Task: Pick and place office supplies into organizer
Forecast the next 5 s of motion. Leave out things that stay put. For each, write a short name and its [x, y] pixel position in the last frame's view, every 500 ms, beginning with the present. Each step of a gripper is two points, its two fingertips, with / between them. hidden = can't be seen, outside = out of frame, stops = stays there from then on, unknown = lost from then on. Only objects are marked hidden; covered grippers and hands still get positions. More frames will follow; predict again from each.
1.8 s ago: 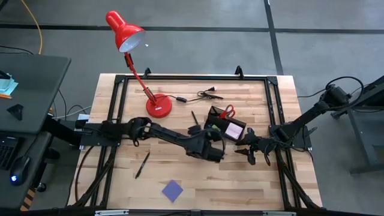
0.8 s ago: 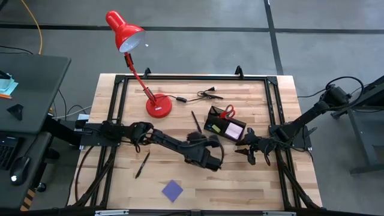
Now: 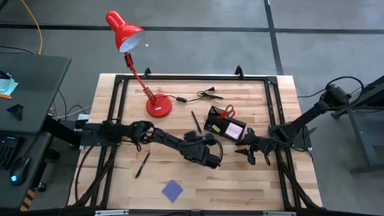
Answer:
robot's left gripper: [197, 136]/[198, 136] [193, 134]/[197, 132] [196, 129]/[200, 128] [198, 130]/[202, 129] [199, 131]/[200, 131] [199, 132]/[199, 132] [200, 130]/[200, 130] [211, 126]/[212, 126] [231, 124]/[231, 123] [231, 120]/[231, 119] [225, 118]/[226, 117]

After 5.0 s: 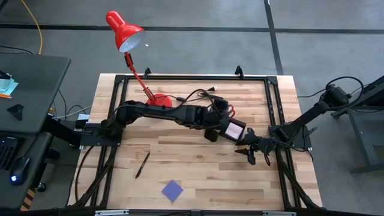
robot's left gripper: [225, 118]/[226, 117] [222, 118]/[224, 113] [215, 130]/[218, 123] [200, 126]/[207, 123] [198, 123]/[205, 126] [185, 127]/[192, 128] [180, 124]/[187, 127] [166, 136]/[173, 140] [170, 139]/[175, 144] [185, 138]/[188, 145] [165, 138]/[168, 144]

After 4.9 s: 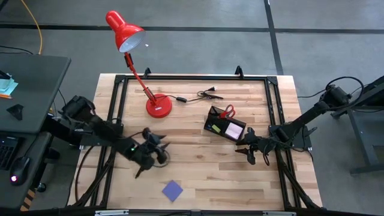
black pen: [142, 165] [142, 165] [142, 165] [142, 165] [142, 165] [143, 165] [144, 165] [145, 166] [149, 164] [155, 162] [160, 158]
robot's left gripper: [167, 137]/[171, 143] [159, 150]/[161, 157] [158, 157]/[160, 163] [152, 155]/[155, 161] [144, 156]/[150, 160] [141, 161]/[146, 165] [139, 169]/[145, 173] [140, 172]/[146, 176] [147, 171]/[147, 171] [152, 165]/[152, 166] [157, 162]/[158, 163]

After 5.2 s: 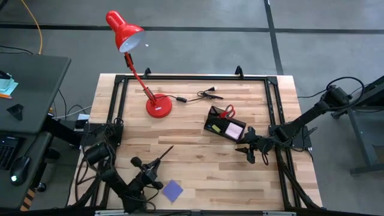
black pen: [162, 156] [170, 142] [182, 132] [197, 130] hidden hidden hidden hidden hidden hidden [211, 114]
robot's left gripper: [159, 159]/[160, 160] [166, 145]/[167, 146] [181, 134]/[181, 135] [200, 128]/[200, 129] [209, 115]/[209, 116] [211, 109]/[211, 110] [211, 112]/[210, 113] [216, 110]/[215, 112] [211, 106]/[210, 111] [191, 98]/[189, 108] [196, 127]/[196, 135]

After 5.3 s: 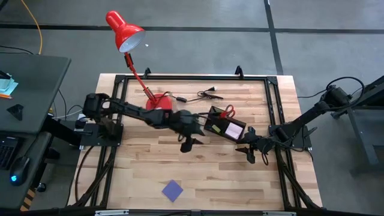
robot's left gripper: [205, 136]/[204, 143] [194, 120]/[196, 127] [195, 115]/[199, 120] [198, 112]/[201, 117] [198, 112]/[202, 117] [202, 112]/[206, 117] [203, 114]/[204, 116] [204, 114]/[204, 115] [210, 115]/[210, 115] [201, 118]/[204, 122] [202, 112]/[206, 116]

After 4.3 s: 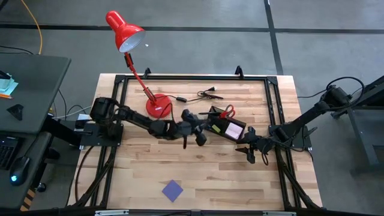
black desk organizer: [225, 124] [225, 124] [225, 123] [225, 120] [224, 116] stops
robot's left gripper: [207, 121]/[208, 123] [201, 113]/[205, 118] [202, 111]/[205, 115] [203, 111]/[204, 113] [205, 112]/[206, 113] [205, 106]/[206, 108] [205, 107]/[205, 109] [210, 105]/[211, 109] [212, 110]/[212, 112] [200, 116]/[201, 117] [201, 110]/[205, 112]

